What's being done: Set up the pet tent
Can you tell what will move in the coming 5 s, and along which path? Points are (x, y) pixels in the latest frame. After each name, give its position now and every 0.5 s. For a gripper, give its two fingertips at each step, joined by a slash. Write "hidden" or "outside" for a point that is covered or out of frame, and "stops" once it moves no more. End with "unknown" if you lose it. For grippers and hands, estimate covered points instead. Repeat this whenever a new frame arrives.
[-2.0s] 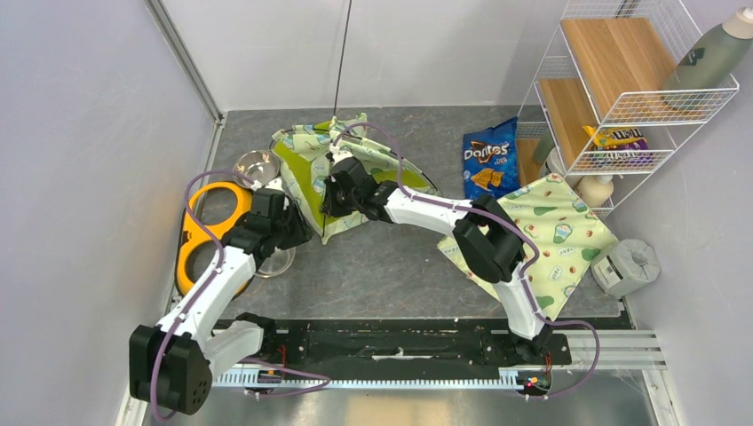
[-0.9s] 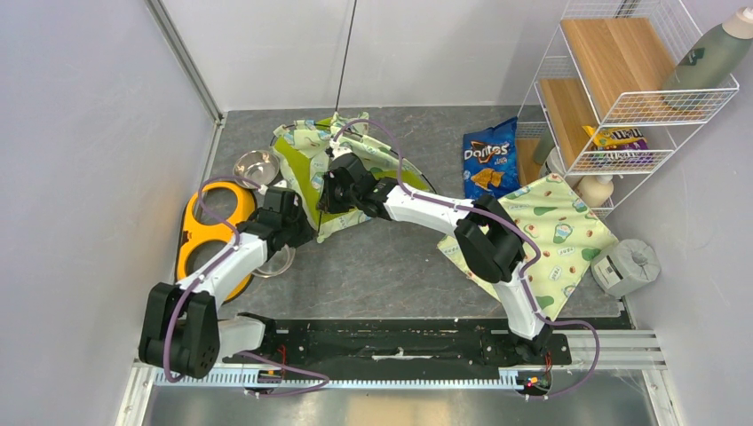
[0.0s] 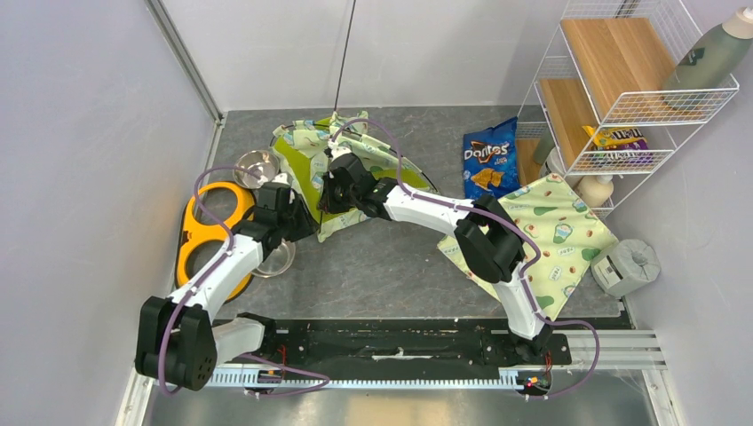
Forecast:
robot's left gripper: (311, 228)/(318, 225) (319, 235)/(320, 235) (316, 228)/(316, 228) (317, 205)/(317, 205) (314, 226)/(324, 224) (319, 230)/(319, 230) (314, 218)/(314, 218) (315, 202)/(315, 202) (312, 184)/(312, 184) (299, 180)/(305, 179) (280, 181)/(308, 177)
robot's right gripper: (320, 207)/(320, 207) (320, 207)/(320, 207) (318, 205)/(318, 205) (320, 206)/(320, 206) (319, 205)/(319, 205) (319, 206)/(319, 206) (313, 197)/(313, 197) (314, 197)/(314, 197) (320, 211)/(322, 211) (321, 200)/(340, 194) (357, 140)/(375, 128)

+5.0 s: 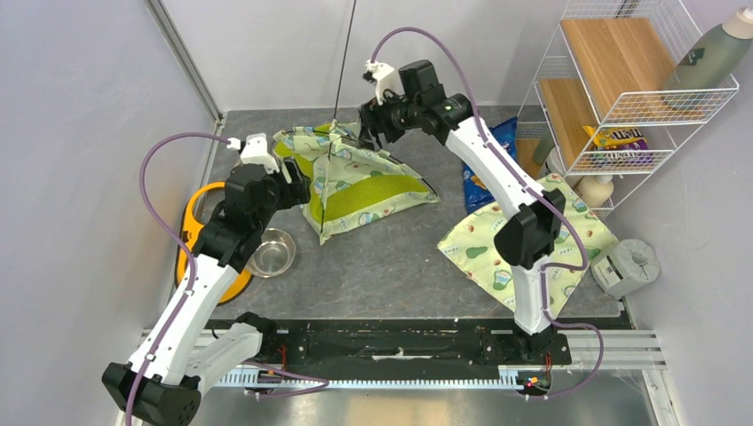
green patterned pet tent: (348, 179) (350, 181) (348, 178) (343, 171) (348, 172) (346, 172) (347, 169) (347, 159) (349, 150) (370, 159) (371, 157)
robot's left gripper: (280, 182)/(308, 178) (279, 186)/(306, 182) (270, 177)/(299, 173) (263, 171)/(291, 167) (264, 172)/(292, 168) (290, 177)/(316, 174) (329, 167)/(350, 166) (340, 148)/(340, 148) (336, 136)/(336, 136) (345, 146)/(345, 146) (334, 127)/(344, 139)
robot's right gripper: (356, 146)/(373, 133) (365, 158)/(365, 158) (353, 157)/(353, 157) (355, 135)/(355, 135) (351, 140)/(351, 140) (343, 139)/(366, 138) (378, 116)/(406, 117) (393, 130)/(421, 130) (412, 128)/(440, 114) (499, 95)/(529, 78) (511, 73)/(545, 80)

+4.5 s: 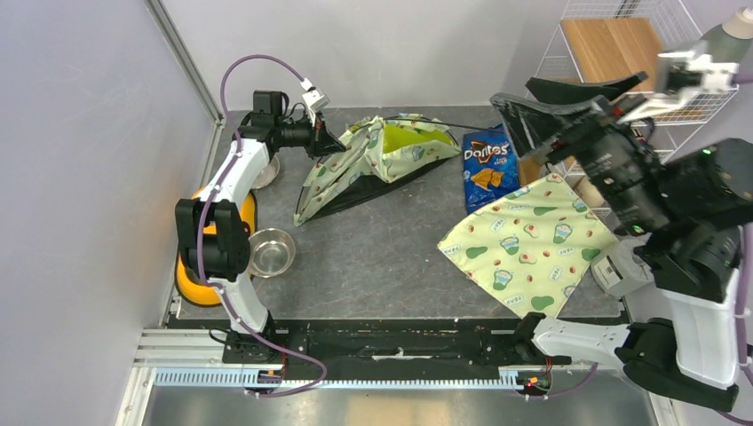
green patterned pet tent: (372, 160) (371, 156) (371, 154) (371, 154) (370, 148) (369, 139) (369, 139) (369, 139) (367, 133) (364, 126) (362, 121)
robot's left gripper: (345, 147)/(345, 147) (333, 124)/(343, 137) (317, 112)/(330, 118) (345, 137)/(347, 137) (347, 124)/(349, 124) (349, 114)/(351, 114) (321, 80)/(336, 83) (305, 95)/(322, 95) (297, 103)/(314, 103) (325, 130)/(337, 128) (342, 151)/(352, 151)
robot's right gripper: (491, 91)/(522, 76) (513, 74)/(547, 82) (439, 96)/(475, 98) (428, 105)/(463, 108) (413, 115)/(450, 116) (403, 119)/(435, 128) (385, 84)/(394, 113) (373, 101)/(375, 119) (368, 125)/(368, 125) (360, 133)/(360, 133) (356, 134)/(356, 134)

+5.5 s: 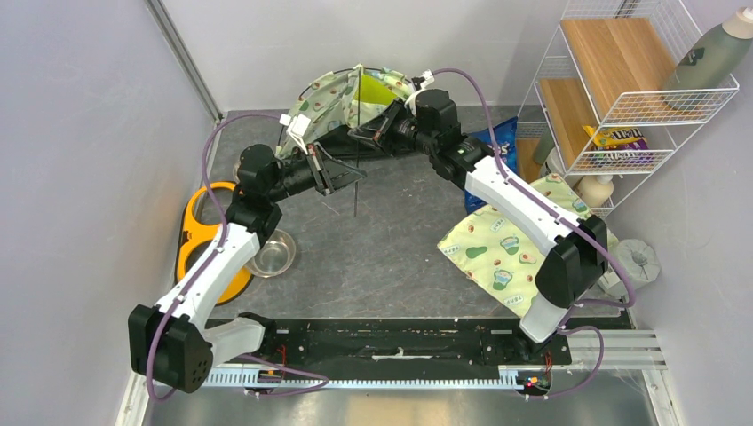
green patterned pet tent: (362, 118) (367, 117) (369, 114) (371, 115) (373, 116) (371, 116) (372, 111) (373, 106) stops
robot's left gripper: (366, 172)/(366, 172) (367, 175)/(367, 175) (367, 169)/(367, 169) (367, 169)/(369, 169) (364, 193)/(367, 194) (363, 205)/(363, 205) (365, 184)/(365, 184) (367, 176)/(367, 176) (364, 172)/(368, 173) (316, 139)/(332, 139) (320, 127)/(334, 123)
robot's right gripper: (352, 134)/(352, 134) (353, 136)/(358, 141) (354, 147)/(360, 151) (356, 156)/(356, 156) (357, 168)/(357, 168) (356, 161)/(362, 163) (352, 150)/(363, 151) (351, 163)/(357, 164) (354, 160)/(354, 160) (347, 151)/(347, 151) (345, 147)/(345, 147)

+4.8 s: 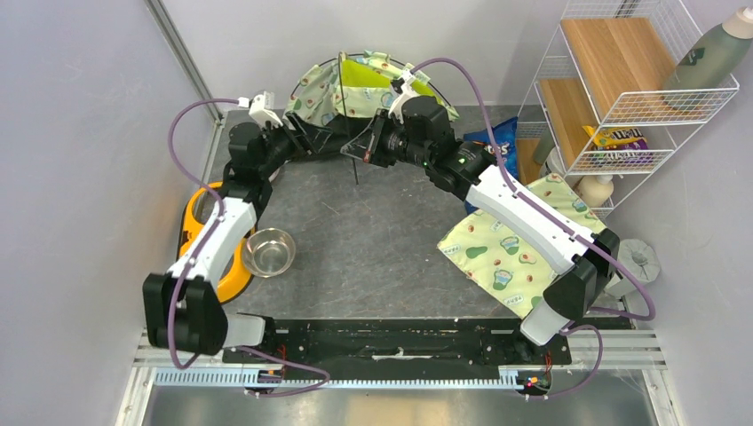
robot's left gripper: (314, 133)/(330, 129) (329, 105)/(344, 103) (342, 99)/(358, 99) (343, 95)/(358, 94) (354, 99)/(354, 99) (352, 101)/(352, 101) (356, 109)/(356, 109) (359, 130)/(359, 130) (352, 146)/(352, 146) (348, 161)/(348, 161) (340, 170)/(340, 170)
robot's right gripper: (345, 150)/(345, 150) (348, 141)/(348, 141) (347, 135)/(347, 135) (346, 135)/(346, 135) (347, 135)/(347, 135) (346, 127)/(346, 127) (356, 152)/(356, 152) (361, 143)/(361, 143) (356, 129)/(356, 129) (353, 124)/(353, 124) (346, 127)/(346, 127)

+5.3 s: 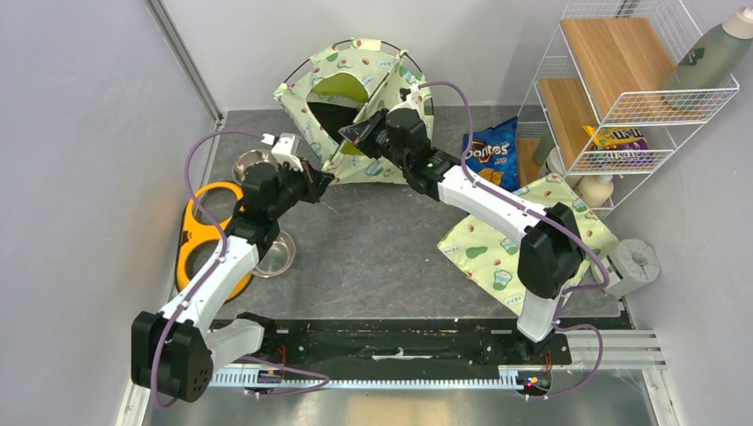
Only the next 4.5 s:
green patterned pet tent: (358, 112) (356, 113) (361, 107) (375, 90) (380, 84) (380, 84) (380, 84) (379, 84) (375, 87) (372, 92)
robot's left gripper: (333, 176)/(333, 176) (328, 181)/(328, 181) (324, 185)/(324, 185) (327, 202)/(327, 202) (324, 134)/(347, 139) (344, 105)/(362, 112) (349, 95)/(358, 101) (359, 102)/(359, 102) (360, 123)/(360, 123) (353, 139)/(353, 139)
robot's right gripper: (345, 130)/(345, 130) (341, 132)/(341, 132) (340, 133)/(340, 133) (391, 85)/(391, 85) (381, 90)/(381, 90) (379, 92)/(379, 92) (378, 92)/(378, 92) (378, 93)/(378, 93) (372, 90)/(372, 90) (363, 94)/(363, 94)

